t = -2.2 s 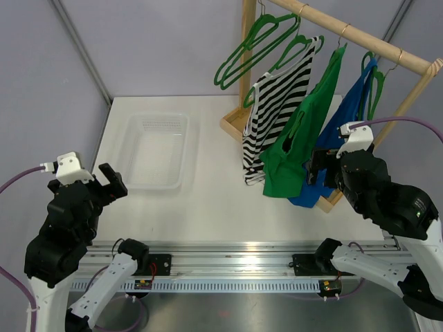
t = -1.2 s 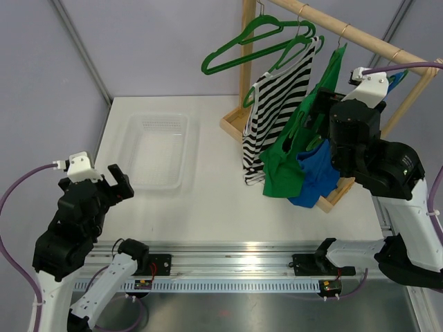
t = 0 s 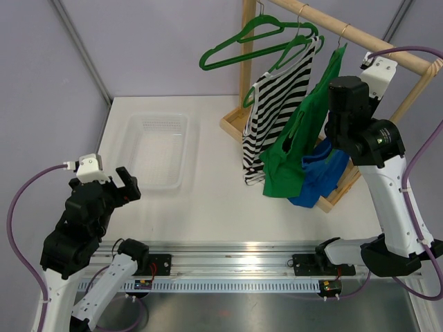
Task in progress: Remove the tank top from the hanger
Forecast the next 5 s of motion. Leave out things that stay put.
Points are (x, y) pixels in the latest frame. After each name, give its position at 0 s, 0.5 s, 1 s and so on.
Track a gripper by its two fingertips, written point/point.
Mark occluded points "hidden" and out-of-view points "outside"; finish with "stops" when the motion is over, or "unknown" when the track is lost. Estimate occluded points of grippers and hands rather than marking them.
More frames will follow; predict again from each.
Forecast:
blue tank top: (332, 151) (330, 149) (328, 146) (328, 155) (318, 179) (313, 193) (319, 196) (285, 203) (265, 201) (259, 197) (258, 196)
green plastic hanger: (355, 112) (355, 114) (355, 116) (357, 136) (337, 173) (328, 190) (336, 190) (288, 199) (249, 194) (237, 186) (236, 185)
robot's left gripper: (106, 185)/(135, 177) (106, 185)/(135, 177) (108, 184)/(137, 177) (117, 184)/(144, 178) (147, 177)/(171, 178) (160, 175)/(181, 178) (162, 176)/(183, 178) (160, 172)/(181, 176) (173, 164)/(194, 169) (183, 160)/(205, 165) (191, 158)/(206, 162)
robot's right gripper: (363, 106)/(363, 106) (367, 92)/(367, 92) (357, 107)/(357, 107) (365, 130)/(365, 130) (338, 174)/(338, 174) (322, 201)/(322, 201) (353, 208)/(353, 208) (296, 213)/(296, 213) (264, 187)/(264, 187) (248, 183)/(248, 183) (247, 183)/(247, 183)

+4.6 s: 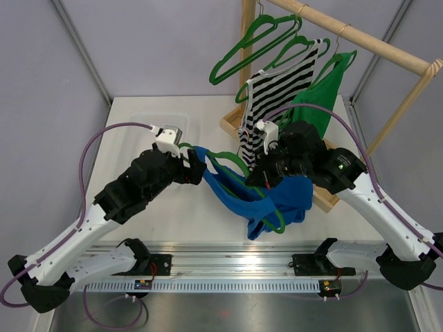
blue tank top: (258, 196) (257, 196) (248, 200) (246, 199) (254, 202) (249, 211) (239, 220) stops
green plastic hanger: (235, 184) (236, 185) (238, 196) (244, 185) (235, 127) (281, 117) (344, 126) (356, 134) (341, 124) (348, 105) (361, 92)
robot's left gripper: (184, 159)/(205, 164) (194, 159)/(203, 161) (177, 162)/(177, 162) (181, 163)/(181, 163) (215, 200)/(215, 200) (193, 206)/(194, 206) (163, 189)/(187, 198) (162, 190)/(185, 199) stops
robot's right gripper: (247, 182)/(247, 182) (247, 183)/(247, 183) (254, 196)/(254, 196) (270, 197)/(270, 197) (254, 151)/(254, 151) (297, 114)/(297, 114) (354, 155)/(354, 155) (353, 155)/(353, 155) (347, 141)/(347, 141) (352, 116)/(352, 116) (360, 96)/(360, 96)

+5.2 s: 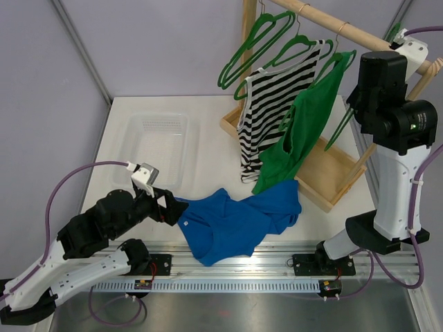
blue tank top: (237, 222) (237, 222) (237, 222) (237, 222) (237, 222) (237, 221) (232, 213) (166, 177) (141, 148) (148, 154) (150, 156)
green plastic hanger: (365, 86) (365, 99) (367, 108) (367, 111) (366, 111) (368, 111) (366, 111) (369, 112) (366, 112) stops
robot's left gripper: (166, 192)/(188, 203) (166, 192)/(188, 204) (167, 191)/(189, 203) (185, 195)/(208, 203) (216, 204)/(238, 216) (230, 218)/(236, 222) (218, 193)/(218, 193) (156, 148)/(156, 148) (122, 111)/(122, 111) (122, 115)/(150, 109) (125, 160)/(152, 156)
robot's right gripper: (366, 95)/(366, 95) (365, 104)/(365, 104) (344, 116)/(371, 127) (351, 138)/(383, 151) (337, 165)/(365, 166) (325, 188)/(350, 174) (324, 189)/(349, 175) (321, 183)/(346, 170) (317, 176)/(341, 163) (314, 123)/(337, 122) (317, 79)/(340, 88)

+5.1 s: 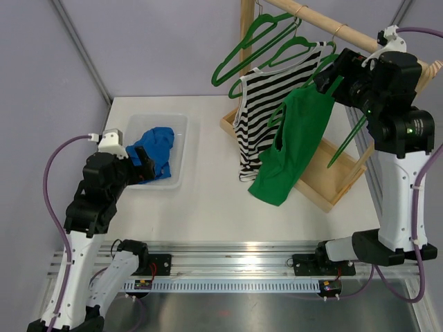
green tank top: (300, 131) (300, 131) (297, 133) (295, 134) (293, 132) (295, 148) (289, 189) (274, 202) (267, 202) (252, 203) (241, 202)
green plastic hanger: (316, 86) (316, 86) (317, 90) (318, 94) (315, 94) (311, 127) (293, 186) (276, 206) (269, 204) (256, 204) (249, 204)
robot's left gripper: (126, 165)/(153, 160) (134, 166)/(159, 163) (137, 166)/(163, 164) (138, 166)/(163, 165) (139, 166)/(164, 165) (147, 163)/(171, 164) (172, 159)/(193, 166) (212, 174)/(235, 185) (226, 176)/(227, 176) (180, 164)/(180, 164) (177, 166)/(178, 166)
robot's right gripper: (316, 78)/(339, 87) (303, 66)/(327, 72) (322, 71)/(326, 72) (325, 73)/(327, 74) (327, 72)/(328, 72) (318, 112)/(319, 112) (298, 175)/(299, 175) (271, 188)/(272, 188) (267, 186)/(267, 186) (265, 200)/(266, 199) (266, 207)/(267, 206)

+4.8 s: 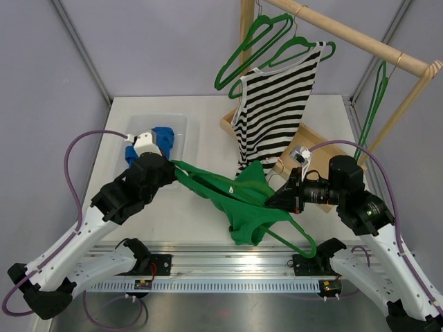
green plastic hanger: (372, 111) (363, 111) (363, 111) (363, 112) (363, 111) (363, 109) (364, 106) (370, 106) (370, 107) (383, 101) (374, 108)
green tank top: (240, 202) (242, 202) (246, 202) (250, 201) (250, 202) (248, 204) (248, 206) (252, 213) stops
green plastic hanger: (248, 203) (250, 205) (251, 170) (252, 133) (259, 120) (267, 115) (279, 104) (287, 87) (317, 125) (338, 147) (336, 118)
robot's left gripper: (172, 164)/(172, 164) (177, 165)/(177, 165) (191, 185)/(191, 185) (216, 214)/(216, 214) (209, 222)/(209, 222) (197, 204)/(197, 204) (210, 218)/(210, 218) (216, 225)/(216, 226) (182, 205)/(206, 213) (180, 202)/(202, 215) (178, 201)/(199, 215)
robot's right gripper: (266, 202)/(266, 202) (265, 206)/(265, 205) (269, 193)/(270, 192) (270, 147)/(271, 146) (295, 122)/(295, 122) (297, 136)/(298, 135) (293, 130)/(293, 129) (297, 112)/(298, 112) (326, 135)/(327, 136) (348, 151)/(349, 152) (341, 110)/(343, 110)

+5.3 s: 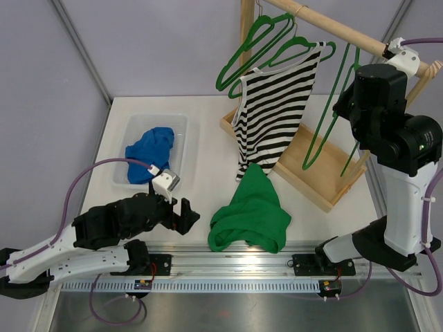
green tank top: (250, 213) (250, 213) (250, 213) (250, 213) (250, 213) (250, 213) (253, 213) (241, 204) (202, 176) (158, 143) (145, 134)
green plastic hanger: (334, 100) (346, 89) (349, 85) (351, 89) (353, 97) (350, 98) (346, 100) (349, 99) (351, 98) (347, 96) (345, 95)
robot's left gripper: (178, 201)/(199, 215) (177, 201)/(198, 214) (176, 201)/(196, 214) (176, 201)/(196, 214) (185, 201)/(208, 212) (219, 208)/(240, 221) (238, 214)/(256, 225) (241, 211)/(241, 211) (192, 163)/(193, 163) (128, 121)/(129, 121) (127, 130)/(152, 123)
robot's right gripper: (345, 96)/(346, 96) (356, 82)/(357, 83) (357, 77)/(358, 77) (353, 83)/(354, 84) (329, 82)/(358, 95) (334, 111)/(366, 118) (309, 162)/(334, 152) (313, 173)/(337, 158) (311, 170)/(335, 156) (310, 168)/(334, 154) (298, 137)/(318, 130)

